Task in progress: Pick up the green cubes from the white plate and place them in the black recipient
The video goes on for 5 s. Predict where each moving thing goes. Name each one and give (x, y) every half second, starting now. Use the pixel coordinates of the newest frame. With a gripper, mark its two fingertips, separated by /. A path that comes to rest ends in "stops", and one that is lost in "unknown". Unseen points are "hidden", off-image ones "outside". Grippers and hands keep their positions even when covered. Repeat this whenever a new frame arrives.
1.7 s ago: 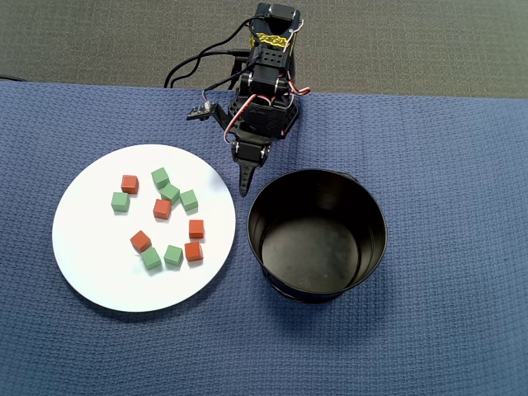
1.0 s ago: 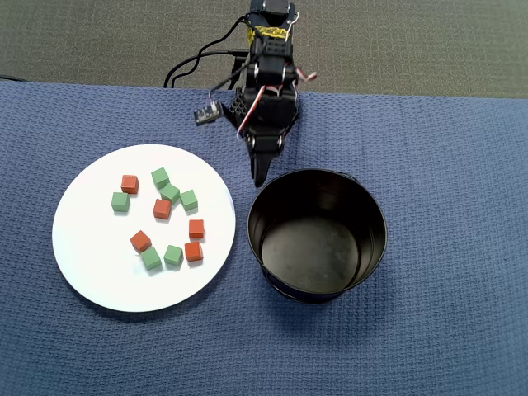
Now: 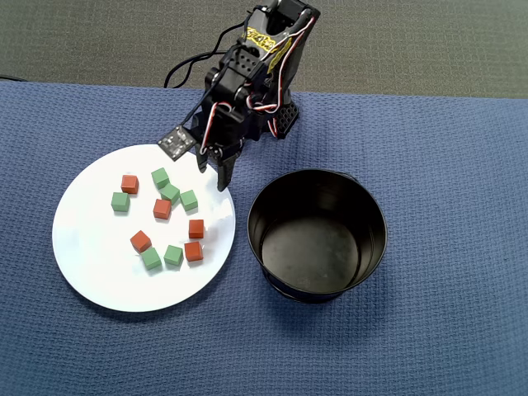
green cube: (189, 200) (189, 200) (189, 200) (188, 199) (191, 192) (215, 171) (263, 207) (312, 243) stops
gripper: (204, 176)/(213, 185) (192, 189)/(201, 203) (192, 193)/(198, 206) (186, 198)/(190, 209) (184, 197)/(185, 199) (218, 164)/(219, 166) (297, 200)/(301, 205) (258, 176)/(273, 190) (180, 167)/(200, 177) (160, 185)/(179, 197) (152, 189)/(171, 200)

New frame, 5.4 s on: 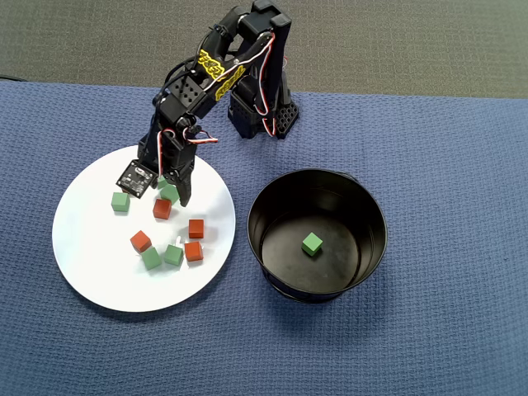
green cube: (170, 194) (170, 194) (163, 192) (224, 196) (286, 200) (328, 226) (343, 239) stops
gripper: (155, 193)/(173, 204) (159, 194)/(177, 204) (157, 198)/(159, 199) (191, 174)/(193, 176) (279, 192)/(282, 193) (260, 191)/(280, 209) (181, 170)/(193, 189) (169, 156)/(189, 168) (158, 160)/(176, 172) (159, 169)/(174, 182) (158, 172)/(171, 184)

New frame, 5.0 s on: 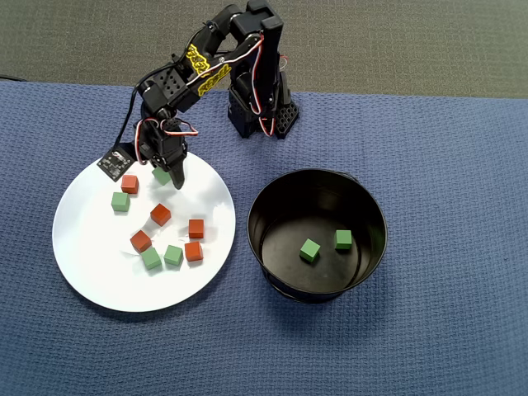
green cube: (162, 174) (158, 174) (175, 172) (235, 180) (300, 233) (325, 280) stops
gripper: (158, 172)/(171, 184) (155, 174)/(157, 176) (165, 173)/(167, 175) (233, 177)/(235, 179) (298, 213)/(314, 227) (194, 186)/(195, 187) (126, 179)/(127, 180) (108, 179)/(128, 202) (114, 184)/(129, 217) (131, 188)/(131, 219) (132, 188)/(133, 218)

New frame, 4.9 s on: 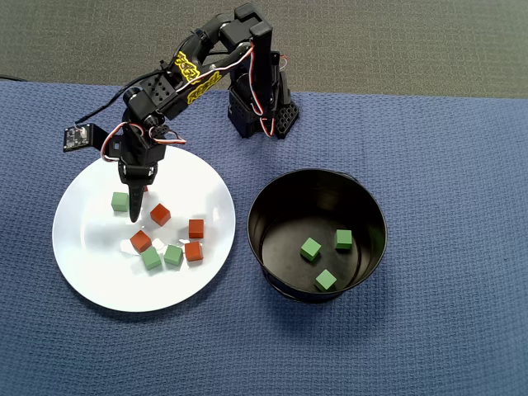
green cube: (120, 201) (120, 201) (120, 201) (120, 201) (120, 201) (120, 201) (118, 195) (150, 193) (205, 199) (262, 208) (318, 218)
gripper: (133, 187)/(133, 217) (124, 187)/(129, 217) (120, 190)/(121, 219) (113, 193)/(112, 217) (119, 193)/(118, 212) (121, 194)/(120, 206) (120, 194)/(120, 197) (127, 186)/(127, 188) (257, 203)/(258, 205) (276, 208)/(289, 226) (185, 217)/(187, 240)

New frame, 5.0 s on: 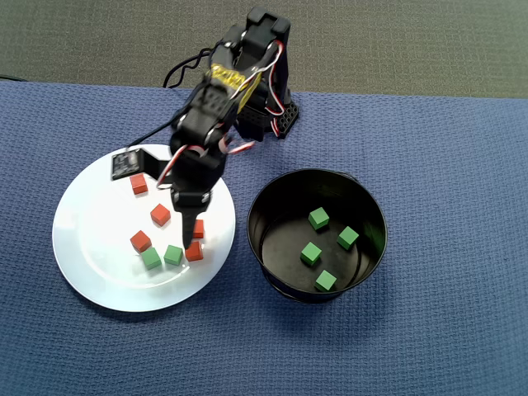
green cube: (173, 255) (173, 255) (173, 255) (173, 255) (183, 252) (208, 246) (233, 240) (274, 241) (339, 253) stops
gripper: (185, 217)/(187, 240) (170, 231)/(165, 248) (171, 238)/(164, 258) (172, 246)/(164, 265) (180, 251)/(175, 266) (179, 251)/(178, 254) (164, 221)/(162, 223) (306, 225)/(307, 227) (261, 221)/(271, 244) (144, 210)/(147, 238) (167, 228)/(173, 255)

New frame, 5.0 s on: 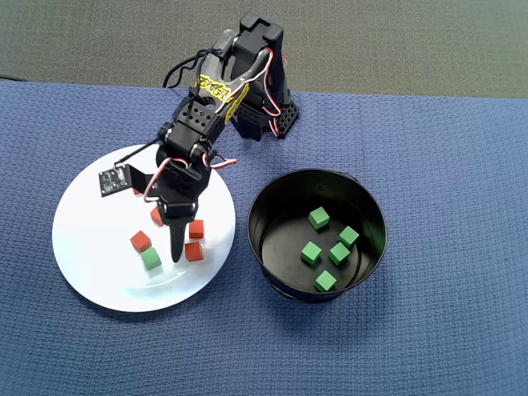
green cube: (151, 258) (151, 258) (151, 258) (151, 258) (151, 258) (151, 258) (149, 257) (147, 255) (144, 219) (219, 183) (309, 247)
red cube: (140, 242) (140, 242) (140, 242) (140, 242) (139, 243) (135, 244) (133, 245) stops
gripper: (167, 228)/(173, 255) (175, 238)/(179, 264) (165, 250)/(170, 275) (157, 248)/(171, 270) (154, 249)/(168, 270) (149, 251)/(160, 270) (147, 253)/(150, 259) (146, 255)/(147, 257) (142, 220)/(142, 223) (210, 186)/(211, 187) (310, 205)/(315, 210)

